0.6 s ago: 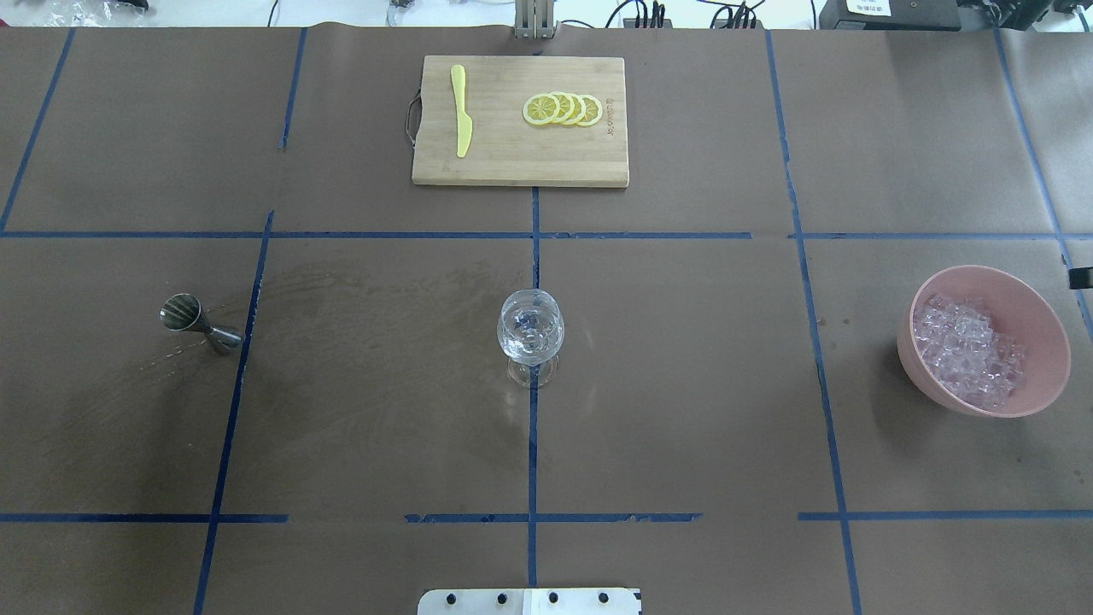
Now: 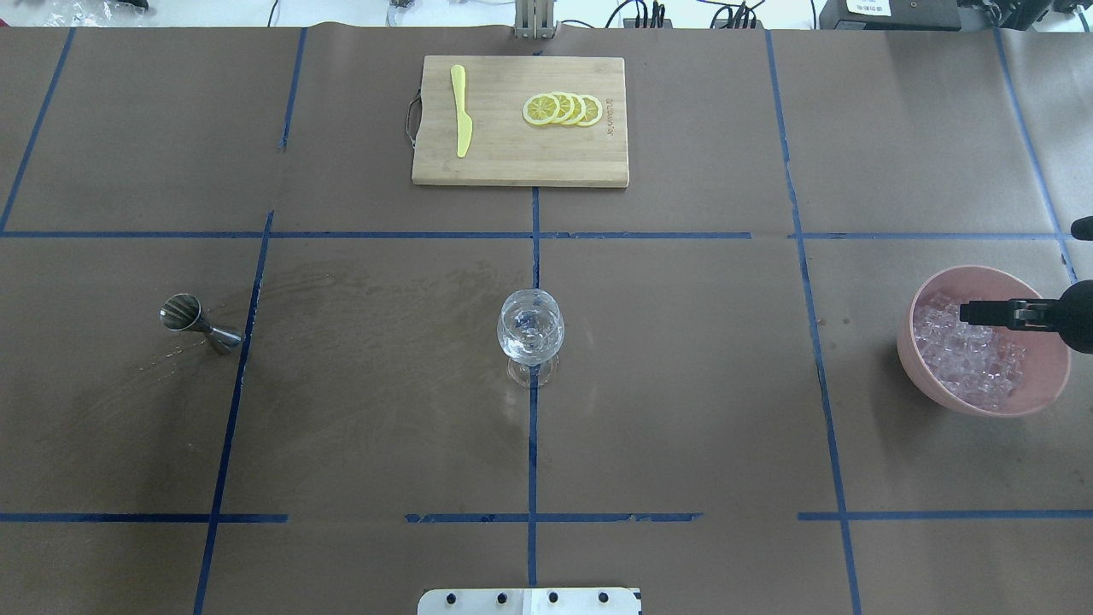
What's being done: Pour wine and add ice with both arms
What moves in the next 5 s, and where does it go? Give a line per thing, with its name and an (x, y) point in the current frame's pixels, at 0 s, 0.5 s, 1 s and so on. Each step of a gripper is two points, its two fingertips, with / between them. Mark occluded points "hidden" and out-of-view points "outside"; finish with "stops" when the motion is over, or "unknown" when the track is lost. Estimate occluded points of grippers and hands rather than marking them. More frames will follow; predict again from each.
clear ice cube: (967, 338) (967, 338) (967, 338) (931, 321) (863, 288) (795, 255) (666, 238) (533, 252) (478, 260) hidden hidden
robot's right gripper: (959, 321)/(1022, 324) (950, 335)/(991, 341) (959, 336)/(988, 339) (949, 329)/(968, 331) (892, 302)/(912, 302) (798, 261)/(819, 261) (677, 252)/(699, 254) (564, 265)/(589, 266) (517, 271)/(542, 272) (517, 292)/(541, 292) (514, 306)/(543, 306)

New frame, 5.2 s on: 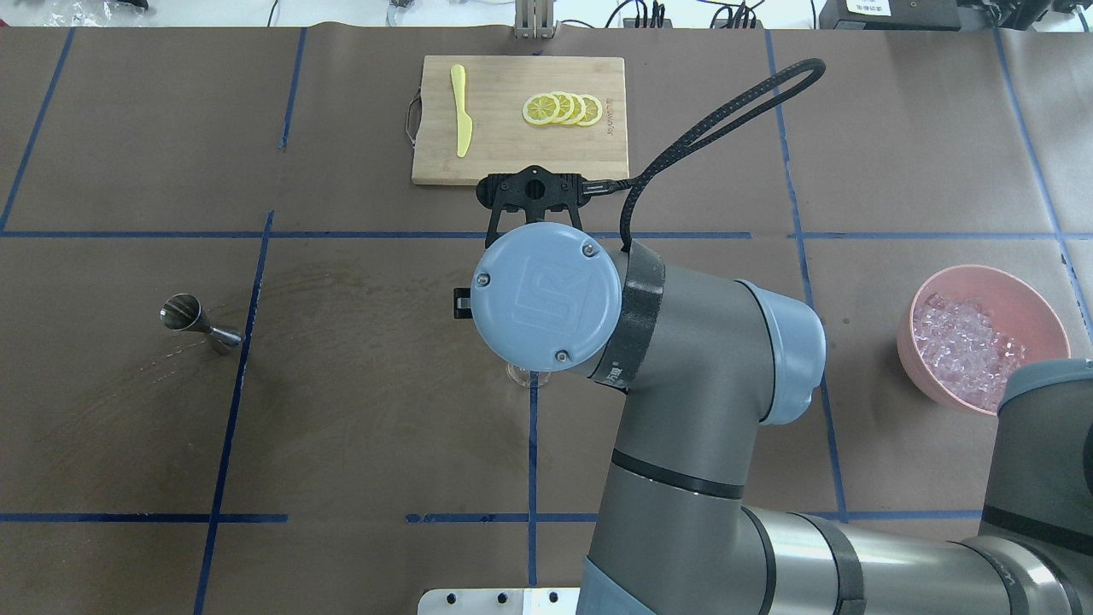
robot's right gripper: (509, 309)/(550, 308) (504, 290)/(586, 289) (665, 186)/(744, 177) (918, 166)/(988, 141) outside outside stops

